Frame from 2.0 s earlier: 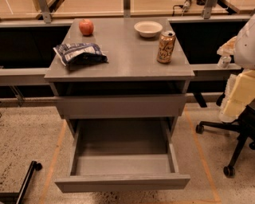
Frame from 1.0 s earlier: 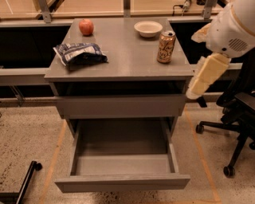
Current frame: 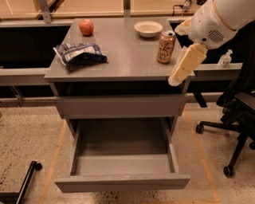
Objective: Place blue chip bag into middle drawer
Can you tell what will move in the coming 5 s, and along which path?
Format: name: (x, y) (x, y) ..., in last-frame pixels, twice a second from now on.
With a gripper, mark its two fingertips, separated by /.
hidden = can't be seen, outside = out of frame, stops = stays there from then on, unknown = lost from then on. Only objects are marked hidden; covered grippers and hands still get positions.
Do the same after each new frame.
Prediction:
blue chip bag: (80, 54) (80, 54) (80, 54) (80, 54) (80, 54) (80, 54) (80, 54) (77, 55) (75, 57) (73, 57) (79, 54)
robot gripper with yellow fingers: (173, 82)/(176, 31) (158, 82)/(166, 37) (140, 78)/(151, 40) (125, 75)/(139, 42) (114, 73)/(129, 41) (103, 70)/(119, 40) (90, 67)/(107, 39) (81, 67)/(96, 41) (73, 66)/(85, 43) (77, 61)/(83, 48) (86, 56)/(88, 49)

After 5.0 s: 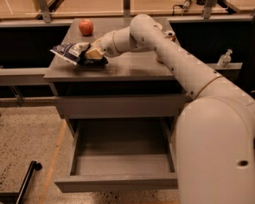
blue chip bag: (79, 54) (88, 58) (101, 68) (112, 90) (116, 103) (116, 112) (116, 121) (117, 134) (118, 141) (120, 144) (124, 149)
robot gripper with yellow fingers: (86, 56)/(88, 49) (95, 59)/(98, 51) (108, 69)/(111, 59) (119, 90)/(121, 80) (122, 103)/(124, 94) (122, 112)/(124, 103) (121, 121)/(124, 112) (122, 134)/(124, 126) (123, 140)/(125, 133) (124, 143)/(126, 136) (127, 149)/(129, 143)

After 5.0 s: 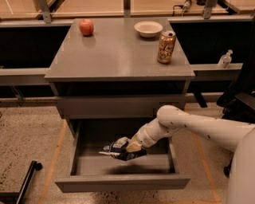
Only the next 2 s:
blue chip bag: (124, 149) (127, 154) (128, 156) (128, 156) (127, 152)
robot gripper with yellow fingers: (127, 149)/(129, 143) (130, 154)/(132, 148) (131, 157)/(133, 151) (131, 160)/(134, 151) (128, 167)/(137, 147)

